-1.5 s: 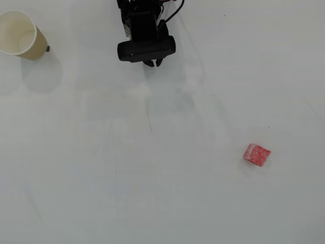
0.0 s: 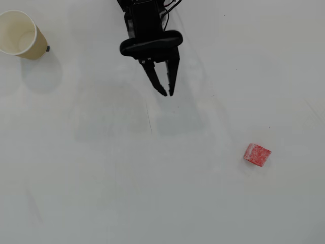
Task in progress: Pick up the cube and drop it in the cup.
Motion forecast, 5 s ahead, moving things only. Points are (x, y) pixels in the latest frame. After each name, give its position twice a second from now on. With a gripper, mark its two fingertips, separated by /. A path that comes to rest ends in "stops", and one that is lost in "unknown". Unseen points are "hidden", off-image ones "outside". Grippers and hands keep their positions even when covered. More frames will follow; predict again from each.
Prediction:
gripper: (168, 98)/(168, 98) (186, 92)/(186, 92) (201, 84)/(201, 84) (210, 78)/(210, 78) (212, 77)/(212, 77) (214, 79)/(211, 82) (217, 78)/(206, 87) (236, 90)/(223, 102) (252, 100)/(235, 117) (260, 113)/(242, 130) (264, 121)/(246, 139)

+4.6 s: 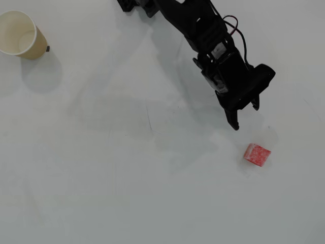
gripper: (260, 114)/(243, 131) (264, 122)/(246, 140) (265, 125)/(244, 146) (265, 130)/(240, 155) (262, 144)/(234, 166) (265, 149)/(238, 172) (267, 152)/(240, 174) (269, 154)/(243, 175) (267, 156)/(241, 176) (267, 157)/(255, 167) (267, 157)/(255, 166)

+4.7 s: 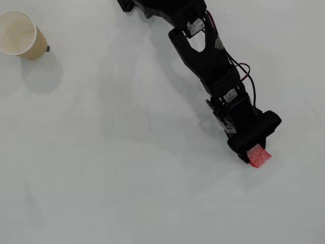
red cube: (258, 156) (259, 156) (259, 155) (256, 155) (239, 159) (184, 143) (90, 119) (32, 80) (9, 32) (2, 15) (4, 20)
gripper: (267, 157)/(255, 166) (267, 157)/(255, 166) (267, 157)/(256, 165) (265, 154)/(255, 162) (253, 162)/(240, 170) (202, 151)/(187, 156) (97, 128)/(81, 124) (31, 92)/(18, 82) (1, 36)/outside outside (12, 32)/(6, 19)

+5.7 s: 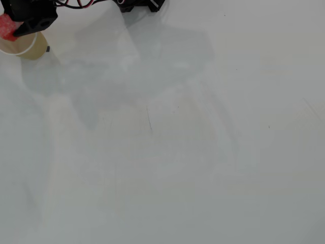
red cube: (8, 27) (11, 28) (15, 30) (19, 33) (23, 37) stops
gripper: (9, 36)/(3, 24) (12, 36)/(6, 24) (19, 38)/(13, 27) (15, 39)/(8, 26) (9, 39)/outside (9, 39)/outside (9, 39)/outside (14, 49)/(12, 45) (64, 88)/(63, 87) (126, 98)/(126, 98) (154, 86)/(154, 86)

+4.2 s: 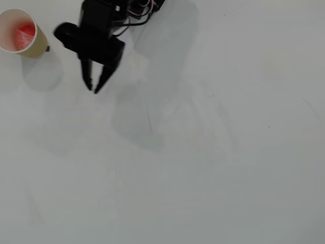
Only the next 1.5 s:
gripper: (91, 96)/(91, 96) (142, 93)/(142, 93) (157, 80)/(157, 80) (154, 64)/(154, 64)

